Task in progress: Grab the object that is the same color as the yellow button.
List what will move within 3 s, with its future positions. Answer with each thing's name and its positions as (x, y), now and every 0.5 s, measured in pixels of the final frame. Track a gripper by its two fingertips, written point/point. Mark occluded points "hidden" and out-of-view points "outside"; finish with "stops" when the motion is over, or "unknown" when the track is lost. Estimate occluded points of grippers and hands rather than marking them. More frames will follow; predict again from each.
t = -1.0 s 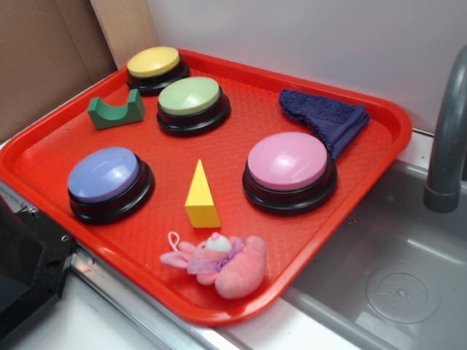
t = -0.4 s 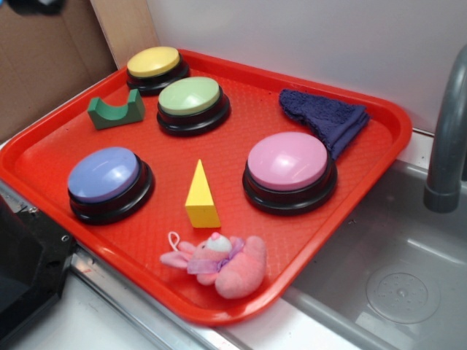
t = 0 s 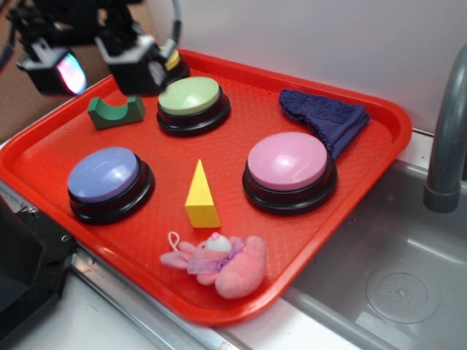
yellow triangular block: (202, 199) (202, 199) (202, 199) (202, 199) (186, 150) (165, 89) (153, 52)
robot's right gripper: (88, 106)/(152, 101) (155, 177)/(219, 176) (181, 209)/(243, 212) (195, 231)/(254, 237) (198, 229)/(241, 233) (165, 144)/(208, 147) (149, 46)/(188, 46)

